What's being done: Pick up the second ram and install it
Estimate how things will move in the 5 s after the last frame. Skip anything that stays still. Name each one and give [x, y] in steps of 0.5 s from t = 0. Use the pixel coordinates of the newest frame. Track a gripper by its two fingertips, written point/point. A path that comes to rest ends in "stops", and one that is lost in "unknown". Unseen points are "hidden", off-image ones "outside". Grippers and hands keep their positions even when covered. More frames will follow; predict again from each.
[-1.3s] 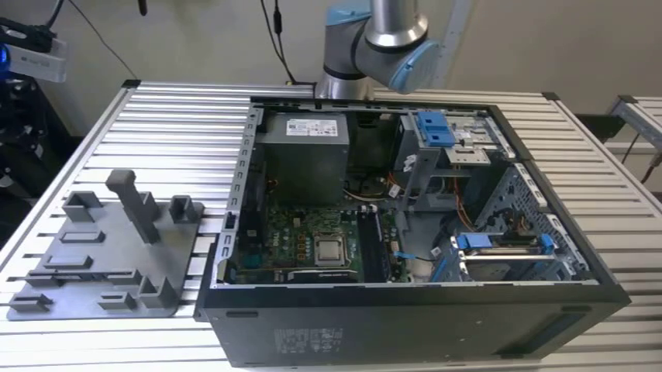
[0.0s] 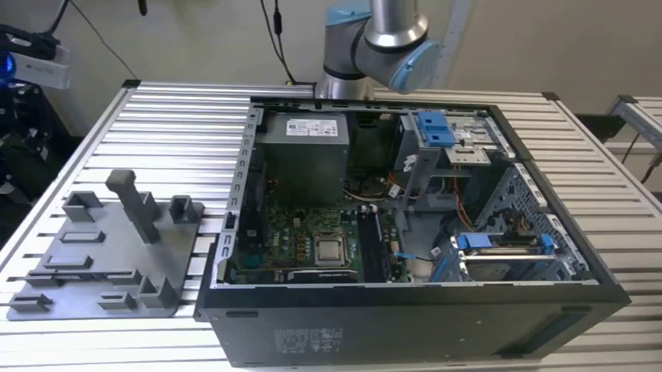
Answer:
gripper: [47, 182]/[28, 203] [50, 186]/[32, 207] [53, 190]/[35, 211] [55, 194]/[38, 215] [58, 199]/[41, 220] [61, 203]/[44, 224] [64, 209]/[48, 230] [66, 214]/[50, 235] [69, 220]/[53, 241] [71, 225]/[56, 247] [73, 230]/[58, 251]

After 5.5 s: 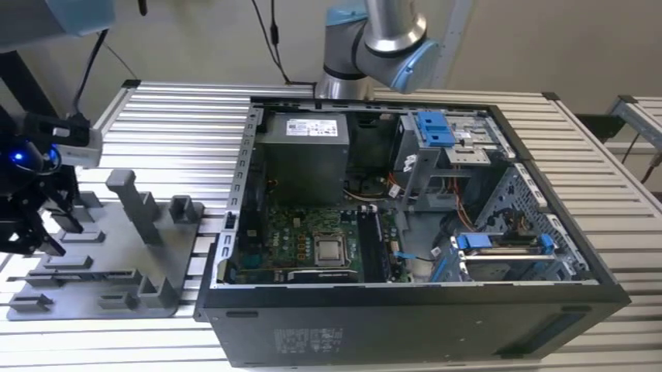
gripper: [76, 234]/[61, 256] [77, 238]/[63, 260] [79, 246]/[64, 268] [80, 252]/[67, 274] [83, 256]/[70, 278] [85, 259]/[73, 281] [88, 262]/[77, 284] [90, 265]/[80, 287] stops

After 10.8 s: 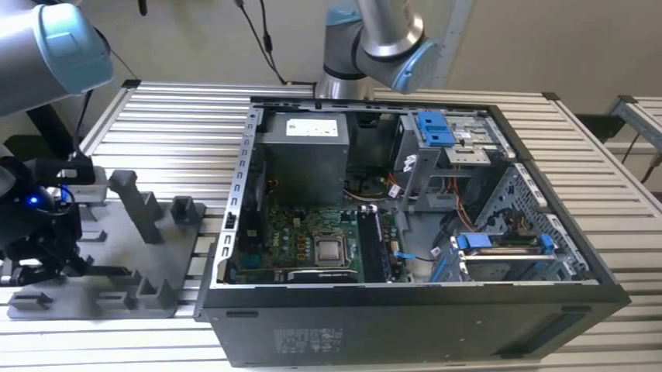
dark RAM stick: [73, 272] [71, 269] [69, 266] [67, 264] [65, 261] [63, 259] [60, 257] [59, 254] [57, 251] [53, 246] [49, 240]
gripper: [82, 273]/[81, 276] [80, 270]/[78, 273] [78, 268]/[76, 271] [76, 266]/[75, 269] [74, 264]/[72, 267] [72, 262]/[71, 265] [70, 260]/[68, 263] [67, 257]/[66, 260] [65, 255]/[63, 257] [62, 252]/[60, 255] [59, 248]/[57, 251]

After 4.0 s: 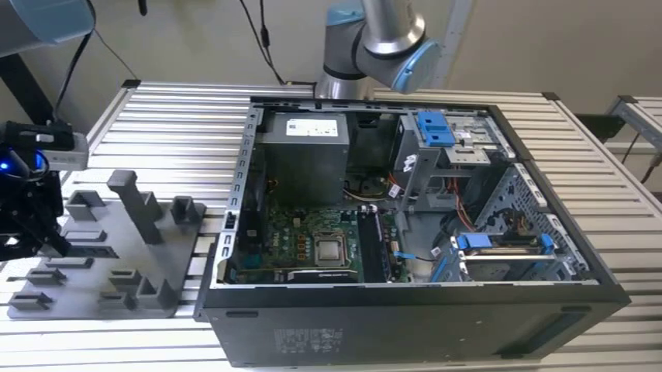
dark RAM stick: [57, 251] [53, 246] [49, 240] [45, 235] [41, 229] [37, 224] [32, 216] [25, 208] [16, 197] [9, 189] [4, 181]
gripper: [65, 255]/[63, 257] [62, 252]/[60, 255] [59, 248]/[57, 251] [53, 242]/[51, 245] [46, 236]/[45, 239] [39, 228]/[37, 231] [32, 220]/[30, 224] [24, 212]/[22, 215] [14, 203]/[12, 206] [5, 193]/[3, 196] outside

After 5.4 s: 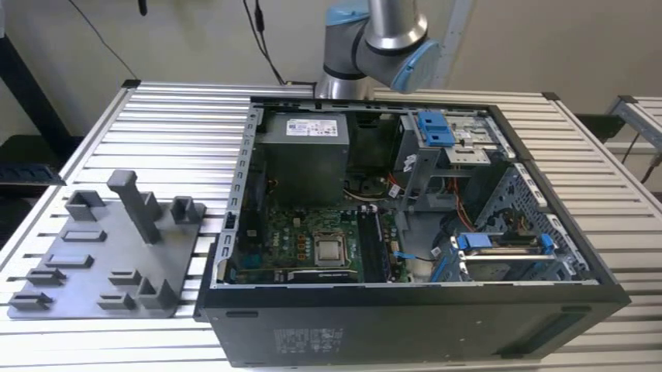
dark RAM stick: [1, 174] [0, 170] [6, 168] [19, 168] [33, 168] [50, 169] [72, 169] [94, 169] [115, 169] [135, 169] [154, 169]
gripper: outside outside outside outside [22, 173]/[20, 176] [44, 173]/[42, 176] [67, 172]/[65, 175] [90, 172]/[89, 175] [113, 172]/[112, 175] [135, 171]/[134, 174] [158, 171]/[156, 174]

